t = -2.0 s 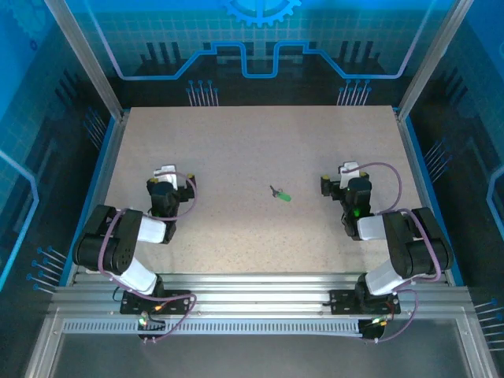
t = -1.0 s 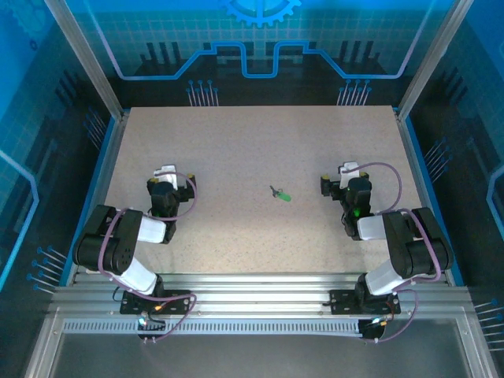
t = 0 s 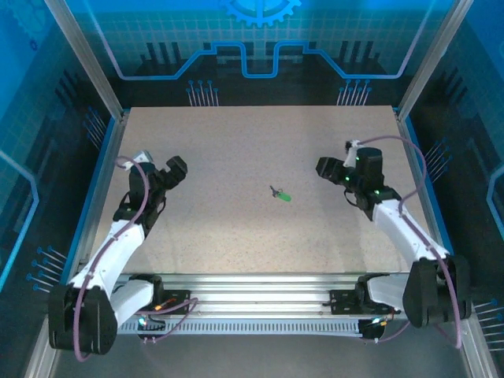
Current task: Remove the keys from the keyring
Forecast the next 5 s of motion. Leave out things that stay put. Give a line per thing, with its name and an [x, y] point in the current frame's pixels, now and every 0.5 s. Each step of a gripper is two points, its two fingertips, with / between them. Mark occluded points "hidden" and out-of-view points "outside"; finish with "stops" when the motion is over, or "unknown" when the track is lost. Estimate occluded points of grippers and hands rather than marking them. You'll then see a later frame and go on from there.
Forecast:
key on keyring with green tag: [280, 194] [280, 194] [280, 194] [280, 194] [280, 194] [280, 194] [279, 175] [272, 168] [265, 168] stops
robot's left gripper: [157, 176]/[178, 161] [194, 203]/[213, 194] [196, 210]/[214, 201] [195, 214]/[213, 203] [195, 216]/[212, 206] [195, 219]/[212, 208] [211, 203]/[228, 200] [247, 181]/[266, 193] [263, 170]/[272, 177] [260, 166]/[271, 174] [256, 162]/[267, 170]
robot's right gripper: [320, 162]/[333, 166] [285, 189]/[292, 191] [279, 189]/[285, 190] [280, 192]/[284, 192] [278, 191]/[283, 192] [280, 190]/[280, 190] [281, 169]/[281, 169] [272, 162]/[272, 162] [269, 162]/[269, 162] stops

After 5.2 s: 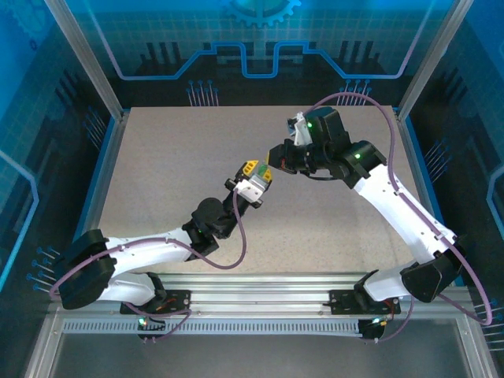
key on keyring with green tag: [262, 168] [260, 167] [259, 166] [255, 167] [265, 181] [265, 183] [264, 182] [263, 174] [264, 168] [263, 171] [258, 179]
robot's left gripper: [258, 162]/[268, 169] [265, 165]/[266, 166] [262, 166]/[263, 166] [252, 159]/[253, 160] [265, 175]/[265, 176] [265, 173]/[265, 174] [265, 172]/[265, 173] [264, 171]/[264, 175] [238, 157]/[244, 169] [247, 165]/[253, 176] [253, 173]/[256, 181]
robot's right gripper: [267, 161]/[267, 161] [267, 160]/[267, 161] [273, 156]/[281, 161] [293, 152]/[301, 150] [283, 155]/[283, 147] [274, 170]/[272, 162] [271, 172]/[269, 168] [269, 170]/[269, 170] [274, 161]/[274, 161] [262, 169]/[262, 169] [260, 177]/[260, 177]

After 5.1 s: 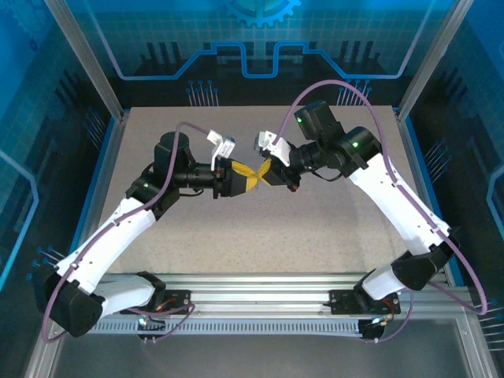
key on keyring with green tag: [257, 181] [257, 180] [257, 180] [257, 173] [257, 168] [256, 168] [256, 168] [257, 169] [257, 172] [258, 172] [255, 165]
robot's left gripper: [254, 174]/[256, 180] [256, 177]/[256, 178] [254, 171]/[254, 172] [255, 167]/[255, 167] [254, 162]/[254, 163] [254, 162]/[254, 163] [252, 161]/[253, 164] [249, 159]/[251, 170] [255, 163]/[256, 171] [256, 167]/[256, 168] [252, 159]/[252, 159]
robot's right gripper: [260, 177]/[260, 177] [260, 178]/[260, 178] [277, 167]/[282, 158] [265, 161]/[268, 154] [261, 168]/[262, 160] [258, 168]/[259, 164] [258, 165]/[258, 165] [260, 168]/[260, 168] [259, 170]/[259, 170] [259, 170]/[259, 170] [273, 172]/[280, 154]

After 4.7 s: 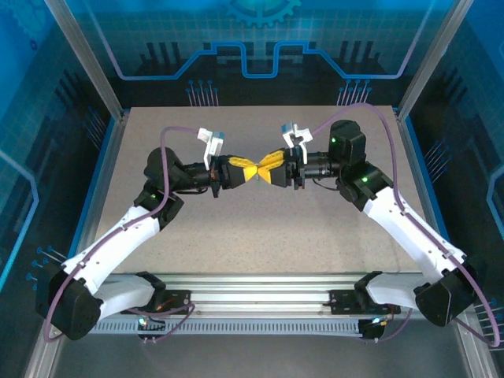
key on keyring with green tag: [258, 172] [254, 161] [260, 151] [262, 147] [261, 147] [261, 148] [262, 148] [262, 148] [261, 149] [259, 155] [257, 158]
robot's left gripper: [256, 167]/[256, 167] [252, 155]/[253, 155] [258, 144]/[258, 144] [260, 139]/[260, 140] [260, 141]/[259, 141] [259, 141]/[259, 142] [259, 141]/[259, 141] [259, 142]/[259, 142] [257, 140]/[257, 141] [256, 146]/[256, 146] [255, 147]/[254, 148]
robot's right gripper: [260, 172]/[260, 167] [274, 170]/[287, 149] [276, 154]/[283, 145] [272, 151]/[275, 139] [263, 157]/[263, 144] [260, 154]/[260, 146] [262, 152]/[262, 149] [264, 152]/[264, 151] [264, 152]/[265, 150] [264, 158]/[264, 158] [262, 160]/[262, 160]

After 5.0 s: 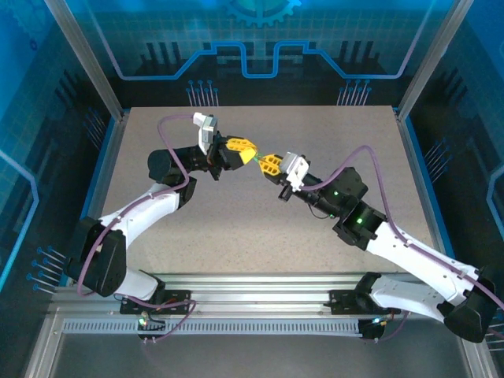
key on keyring with green tag: [257, 158] [261, 153] [262, 149] [261, 152] [265, 146] [261, 171] [260, 171] [259, 170] [259, 169] [263, 169] [264, 169]
robot's left gripper: [255, 147]/[254, 148] [254, 145]/[254, 146] [252, 144]/[252, 145] [253, 146]/[254, 150] [253, 166]/[257, 180] [250, 160]/[258, 178] [255, 162]/[262, 181] [260, 161]/[266, 176] [264, 165]/[265, 166] [265, 166]/[265, 167] [269, 167]/[269, 168]
robot's right gripper: [262, 160]/[262, 160] [261, 157]/[261, 157] [263, 149]/[263, 149] [269, 147]/[269, 147] [269, 146]/[269, 146] [265, 173]/[265, 173] [263, 174]/[263, 174] [263, 173]/[263, 173] [265, 174]/[265, 174] [271, 175]/[271, 175] [273, 175]/[273, 175]

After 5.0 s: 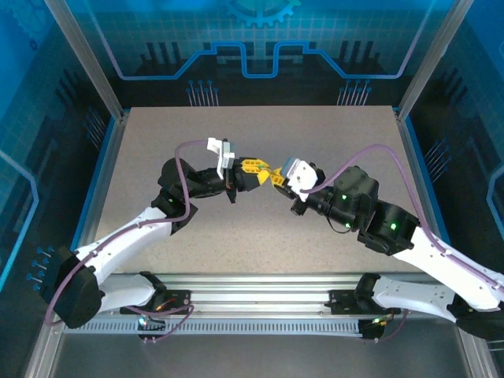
robot's left gripper: [269, 167]/[269, 168] [271, 171]/[271, 172] [272, 172]/[272, 173] [271, 171]/[271, 172] [266, 171]/[267, 171] [266, 174]/[267, 175] [270, 180]/[270, 181] [270, 181]/[270, 182] [270, 182]/[270, 183] [270, 178]/[270, 181] [268, 173]/[269, 183]
robot's right gripper: [273, 175]/[273, 175] [275, 179]/[275, 179] [276, 179]/[276, 179] [274, 176]/[274, 176] [264, 171]/[264, 171] [263, 170]/[263, 170] [266, 176]/[266, 176] [267, 177]/[267, 177] [265, 177]/[265, 177] [265, 173]/[265, 173] [264, 173]/[264, 173]

